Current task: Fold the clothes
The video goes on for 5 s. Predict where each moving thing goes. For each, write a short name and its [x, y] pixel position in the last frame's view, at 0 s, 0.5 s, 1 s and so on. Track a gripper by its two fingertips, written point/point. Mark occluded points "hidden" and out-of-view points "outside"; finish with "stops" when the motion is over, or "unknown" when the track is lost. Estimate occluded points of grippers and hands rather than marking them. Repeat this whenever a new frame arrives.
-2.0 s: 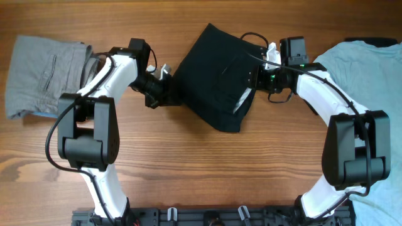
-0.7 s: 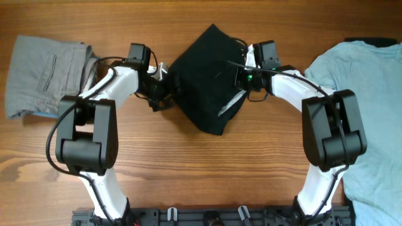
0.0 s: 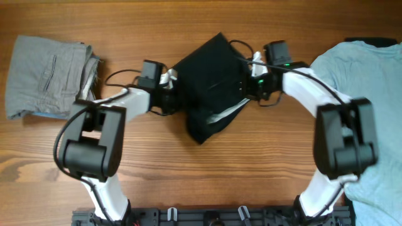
folded black shorts: [210, 87] [143, 35] [107, 42] [70, 50] [55, 73] [54, 75] [54, 76] [52, 76] stops
robot's left gripper: [193, 101]/[193, 101] [134, 13]/[135, 13] outside [44, 26]/[44, 25] [23, 90]/[33, 66] [21, 81]/[21, 81] [50, 106]/[55, 98] [17, 49]/[56, 36] [26, 73]/[65, 58] stops
robot's right gripper: [233, 92]/[238, 93] [250, 70]/[254, 71] [250, 71]/[254, 72] [250, 72]/[254, 72] [250, 72]/[254, 73] [249, 71]/[255, 72] [248, 71]/[257, 73] [285, 51]/[309, 47] [296, 112]/[336, 106] [325, 104]/[375, 102] [297, 120]/[336, 118]

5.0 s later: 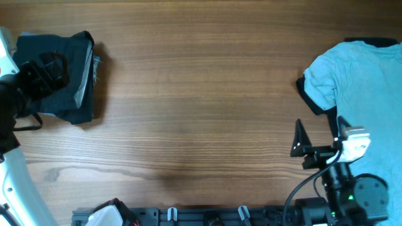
robot's left gripper: [26, 73]/[64, 58] [26, 73]/[64, 58] [26, 73]/[64, 58] [26, 73]/[64, 58] [26, 73]/[64, 58] [30, 79]/[67, 64] [29, 80]/[66, 64] [28, 79]/[66, 63] [65, 33]/[108, 37] [91, 102]/[133, 111] [96, 120]/[131, 118]
robot's right gripper: [297, 120]/[336, 118] [291, 124]/[325, 124] [287, 113]/[319, 113] [285, 115]/[320, 114] [278, 120]/[310, 119] [273, 130]/[303, 129] [284, 116]/[318, 115] [297, 113]/[332, 116] stops

